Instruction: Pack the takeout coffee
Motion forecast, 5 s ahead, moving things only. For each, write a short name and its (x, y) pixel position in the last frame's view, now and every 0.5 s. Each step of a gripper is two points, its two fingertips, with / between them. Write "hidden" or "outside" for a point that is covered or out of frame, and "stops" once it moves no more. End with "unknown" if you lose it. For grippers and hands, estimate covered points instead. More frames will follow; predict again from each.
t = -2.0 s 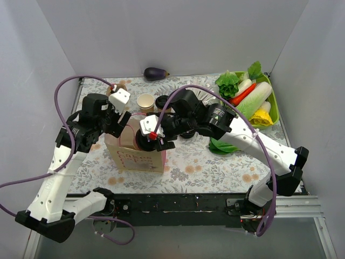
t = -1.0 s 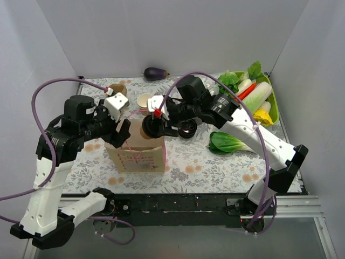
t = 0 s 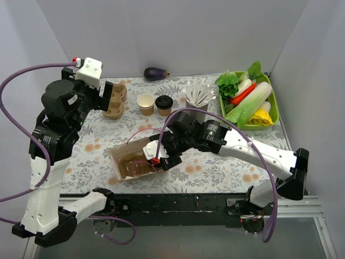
paper bag with pink handles: (137, 158) (144, 163) (151, 168) (152, 167) (153, 165) (169, 157) (175, 153) (179, 156) (185, 162) (183, 157) (183, 154)
coffee cup with black lid: hidden hidden (161, 156) (161, 160) (152, 163) hidden hidden hidden hidden (178, 155) (178, 155)
brown cardboard cup carrier: (137, 165) (144, 168) (150, 171) (150, 171) (149, 171) hidden hidden hidden hidden (175, 160) (175, 159)
robot's left gripper: (81, 80)/(106, 88) (101, 92)/(122, 100) (126, 112)/(142, 122) (131, 122)/(145, 131) (115, 111)/(133, 117) (115, 109)/(133, 116) (131, 111)/(144, 121) (134, 123)/(145, 134) (133, 127)/(144, 138) (154, 119)/(161, 133) (165, 133)/(169, 145)
robot's right gripper: (162, 162)/(154, 145) (169, 161)/(160, 145) (168, 163)/(159, 147) (171, 168)/(163, 151) (158, 168)/(152, 152) (175, 149)/(177, 133) (169, 163)/(164, 147) (178, 165)/(173, 148) (191, 167)/(185, 151) (186, 163)/(181, 146) (183, 161)/(180, 144)

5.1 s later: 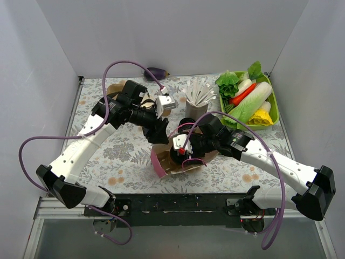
paper bag with pink handles: (183, 154) (184, 155) (186, 160) (191, 158) (192, 160) (195, 163) (198, 166) (198, 166) (198, 166) (198, 162) (198, 156)
brown cardboard cup carrier: (175, 159) (177, 159) (179, 162) (183, 160) (185, 162) (188, 165) (191, 167) (191, 166) (191, 166) (192, 162) (192, 158)
robot's left gripper: (166, 133)/(169, 142) (170, 144)/(170, 145) (176, 146)/(176, 147) (181, 141)/(181, 142) (177, 135)/(178, 147) (171, 106)/(180, 129) (158, 99)/(172, 117) (160, 103)/(174, 121) (161, 106)/(174, 123) stops
robot's right gripper: (183, 161)/(180, 144) (187, 159)/(184, 142) (193, 162)/(188, 146) (195, 162)/(191, 145) (198, 167)/(195, 150) (208, 171)/(204, 154) (210, 168)/(206, 152) (205, 167)/(202, 151) (206, 170)/(203, 154) (207, 165)/(204, 149) (205, 162)/(202, 146)

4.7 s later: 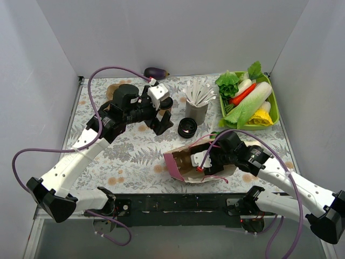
paper bag with pink handles: (198, 161) (197, 153) (195, 148) stops
brown cardboard cup carrier: (192, 161) (191, 156) (192, 154) stops
robot's left gripper: (160, 107)/(174, 124) (160, 109)/(172, 124) (155, 106)/(168, 119) (157, 107)/(169, 120) (157, 108)/(169, 121) (155, 109)/(168, 122) (154, 109)/(166, 123) (151, 104)/(165, 117) (158, 92)/(171, 104) (156, 89)/(165, 101) (159, 94)/(166, 106)
robot's right gripper: (206, 164)/(203, 148) (205, 159)/(201, 144) (204, 156)/(200, 141) (204, 155)/(198, 141) (205, 155)/(198, 142) (205, 156)/(198, 143) (208, 156)/(200, 140) (207, 149)/(202, 131) (206, 129)/(205, 108) (207, 126)/(210, 104) (206, 127)/(209, 105)

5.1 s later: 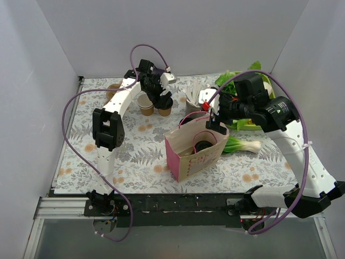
coffee cup with black lid: (164, 106) (165, 106) (163, 111) (152, 130) (140, 156) (135, 165) stops
robot's left gripper: (159, 96)/(166, 108) (161, 98)/(166, 107) (161, 101)/(165, 110) (146, 118)/(151, 129) (133, 147)/(139, 158) (131, 151)/(137, 166) (131, 152)/(133, 171) (136, 152)/(131, 171) (136, 153)/(131, 170) (136, 153)/(131, 171) (135, 157)/(130, 174)

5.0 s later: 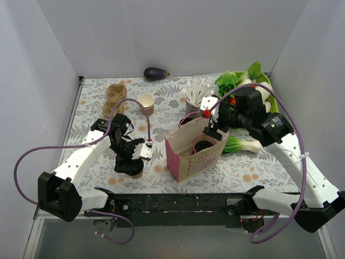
paper bag with pink handles: (195, 150) (195, 150) (195, 150) (195, 150) (195, 150) (195, 150) (189, 150) (170, 132) (163, 139) (163, 137) (162, 141)
coffee cup with black lid: (203, 148) (203, 148) (203, 148) (203, 148) (203, 148) (203, 148) (197, 149) (180, 139) (175, 143) (175, 142) (174, 145)
coffee cup with black lid: (135, 168) (135, 168) (134, 170) (135, 165) (138, 154) (135, 149) (128, 140) hidden (137, 104) (146, 125) (152, 139)
brown cardboard cup carrier: (195, 153) (195, 153) (195, 153) (195, 153) (195, 153) (194, 153) (188, 154) (169, 138) (163, 143) stops
robot's left gripper: (135, 157)/(130, 174) (134, 158)/(131, 174) (134, 160)/(132, 175) (133, 156)/(133, 170) (134, 142)/(139, 155) (131, 138)/(137, 152) (124, 134)/(131, 147) (110, 100)/(123, 112) (125, 94)/(135, 112) (137, 113)/(142, 131) (147, 125)/(148, 143)
robot's right gripper: (202, 131)/(207, 111) (202, 131)/(207, 111) (201, 124)/(206, 103) (208, 109)/(214, 89) (207, 121)/(204, 101) (196, 123)/(194, 114) (190, 123)/(190, 123) (184, 115)/(184, 115) (178, 125)/(178, 125) (175, 120)/(175, 120) (171, 123)/(171, 123)

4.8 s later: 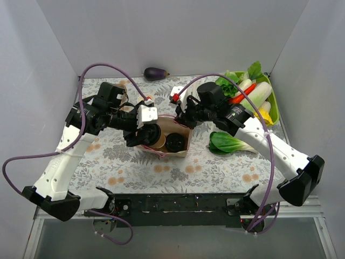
paper bag with pink handles: (163, 137) (160, 148) (159, 145) (157, 145) (156, 147) (155, 147) (156, 146) (156, 144) (157, 143) (158, 141) (158, 139)
coffee cup with black lid: (175, 142) (171, 150) (170, 148) (170, 148) (170, 149) (170, 149) (171, 149) (171, 148) (171, 148) (171, 147) (172, 145)
coffee cup with black lid: (154, 137) (149, 145) hidden hidden hidden hidden hidden hidden hidden hidden hidden
robot's left gripper: (148, 124)/(149, 142) (141, 130)/(141, 148) (141, 132)/(139, 150) (151, 130)/(147, 147) (149, 137)/(144, 153) (149, 135)/(145, 151) (148, 141)/(143, 157) (151, 136)/(147, 152) (150, 137)/(147, 153) (150, 136)/(150, 152) (150, 134)/(150, 150)
robot's right gripper: (174, 120)/(174, 120) (170, 131)/(170, 131) (168, 127)/(168, 127) (168, 127)/(168, 127) (167, 128)/(167, 128) (169, 138)/(175, 119) (177, 130)/(185, 112) (179, 126)/(188, 109) (181, 122)/(189, 105) stops

